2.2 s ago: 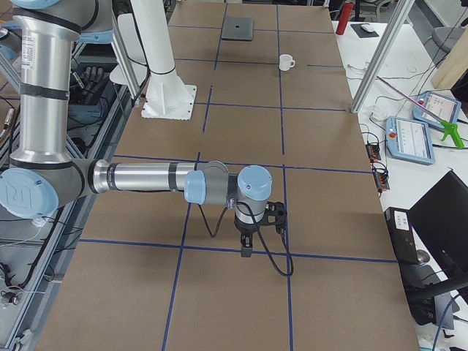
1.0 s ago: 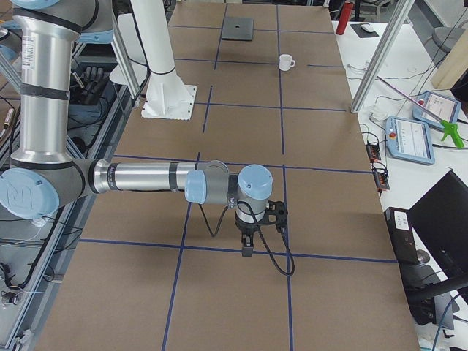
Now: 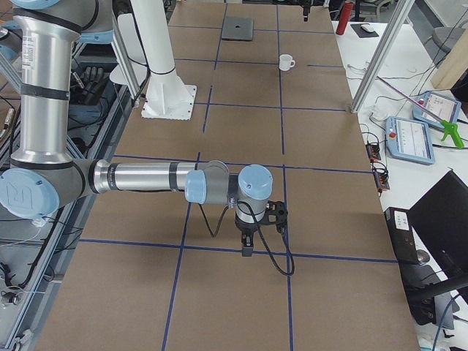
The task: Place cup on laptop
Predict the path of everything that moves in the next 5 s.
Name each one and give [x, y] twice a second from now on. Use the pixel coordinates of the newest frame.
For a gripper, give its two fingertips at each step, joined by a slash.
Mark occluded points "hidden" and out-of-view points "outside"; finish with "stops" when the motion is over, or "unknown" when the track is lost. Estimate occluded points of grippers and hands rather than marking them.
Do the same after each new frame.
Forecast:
white mug: [286, 62] [286, 62] [286, 62] [286, 62] [286, 62] [285, 62] [283, 61] [283, 56] [283, 43] [281, 31] [264, 24]
right gripper: [306, 21]/[306, 19] [306, 42]/[306, 40] [304, 58]/[304, 55] [298, 63]/[298, 60] [292, 68]/[292, 65] [291, 68]/[291, 65] [290, 66]/[290, 65] [290, 62]/[290, 60] [290, 49]/[290, 47] [289, 36]/[289, 34] [272, 29]/[272, 28]

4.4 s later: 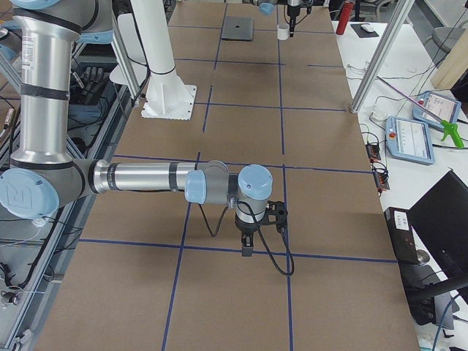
white mug: [284, 31] [267, 25] [250, 19] [242, 16] [242, 17] [242, 17] [242, 18] [241, 18] stops
right gripper: [291, 37]/[291, 35] [274, 30]/[274, 29] [258, 24]/[258, 22] [249, 21]/[249, 19] [248, 21]/[248, 20] [248, 22]/[248, 20] [248, 22]/[248, 21] [248, 23]/[248, 21] [248, 24]/[248, 21] [248, 24]/[248, 22] [249, 21]/[249, 18]

